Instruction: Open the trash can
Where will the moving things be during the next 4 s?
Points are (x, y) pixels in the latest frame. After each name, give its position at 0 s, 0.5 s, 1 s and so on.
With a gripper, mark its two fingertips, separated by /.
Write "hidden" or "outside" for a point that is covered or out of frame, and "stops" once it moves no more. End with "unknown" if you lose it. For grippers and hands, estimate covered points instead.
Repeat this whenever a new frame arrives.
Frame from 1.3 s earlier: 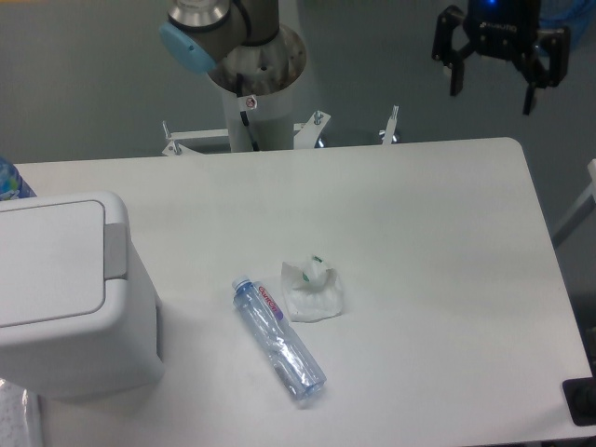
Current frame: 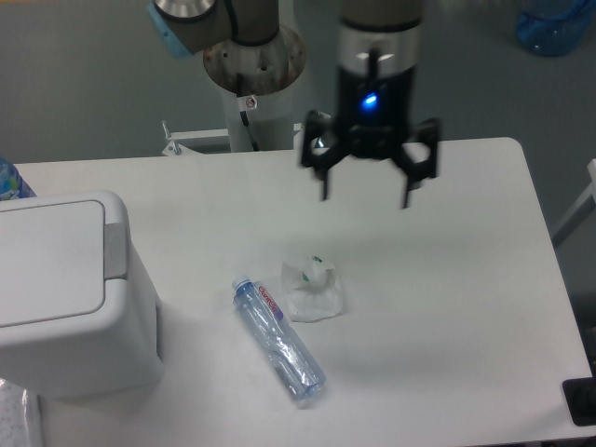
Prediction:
gripper: (407, 202)/(333, 197) (295, 230)/(221, 222) (234, 262)/(160, 250) (204, 274)/(132, 259) (203, 274)/(133, 260) (203, 274)/(132, 260) (200, 268)/(128, 254) (193, 269)/(122, 254) (195, 270)/(124, 255)

